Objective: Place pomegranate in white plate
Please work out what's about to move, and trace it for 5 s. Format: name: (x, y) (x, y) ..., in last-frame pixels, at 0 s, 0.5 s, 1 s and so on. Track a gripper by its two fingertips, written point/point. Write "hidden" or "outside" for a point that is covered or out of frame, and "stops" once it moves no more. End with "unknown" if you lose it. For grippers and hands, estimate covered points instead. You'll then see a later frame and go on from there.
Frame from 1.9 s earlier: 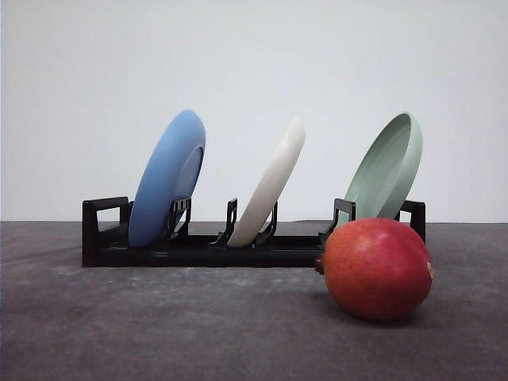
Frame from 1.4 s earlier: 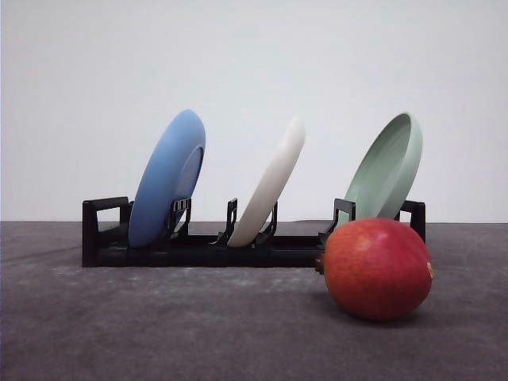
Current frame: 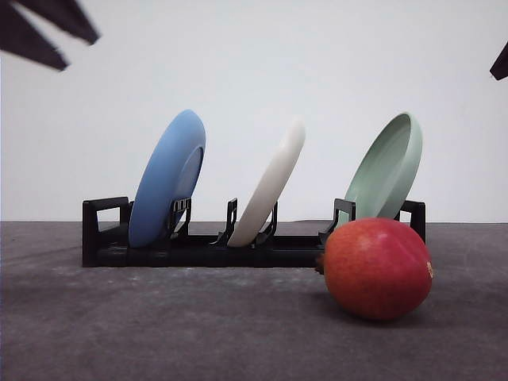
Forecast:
white plate: (268, 183) (268, 183) (268, 183) (268, 183) (268, 181) (268, 170) (260, 126) (228, 77) (159, 116) (153, 194) (162, 270)
robot's left gripper: (86, 59)/(103, 42) (204, 83)/(226, 76) (277, 110)/(301, 107) (291, 160)/(316, 162) (304, 166)/(304, 166) (305, 154)/(305, 154) (298, 86)/(298, 86) outside (180, 60)/(180, 59) (184, 201)/(184, 201) (185, 291)/(184, 310)

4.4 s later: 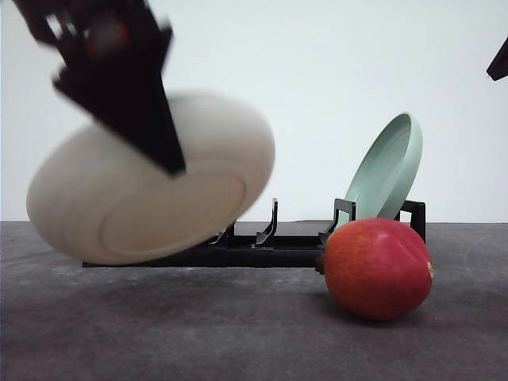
white plate: (151, 179) (160, 255) (163, 292) (162, 296) stops
red pomegranate: (377, 268) (377, 268) (377, 268) (377, 268) (377, 268) (377, 269) (376, 254) (329, 225) (185, 225) (165, 260) (165, 260)
robot's left gripper: (182, 167)/(182, 167) (186, 290)/(185, 296) (178, 337)/(181, 379) (133, 154)/(162, 146) outside/(34, 31) outside stops
robot's right gripper: (486, 72)/outside (486, 73)/outside (487, 74)/outside (459, 96)/(483, 112) (387, 137)/(428, 164) (336, 230)/(386, 247) (336, 269)/(378, 279) (284, 182)/(323, 197) (142, 227)/(189, 237) (113, 259)/(179, 267) (129, 145)/(188, 166)

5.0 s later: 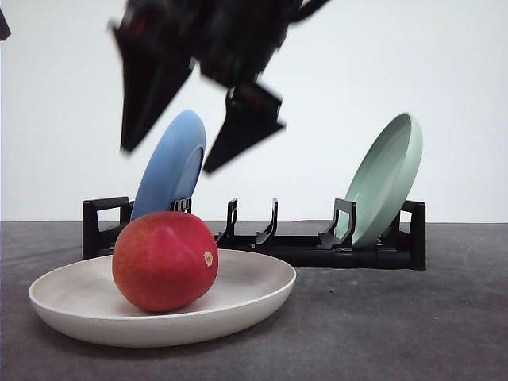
robot's left gripper: outside outside/(0, 36) outside/(0, 36) outside outside outside outside outside stops
robot's right gripper: (129, 145)/(188, 166) (284, 87)/(326, 108) (404, 108)/(450, 130) (435, 132)/(438, 133) (435, 132)/(437, 133) (434, 130)/(436, 131) (434, 130)/(436, 131) (434, 130)/(436, 131) (456, 116)/(459, 116) outside outside

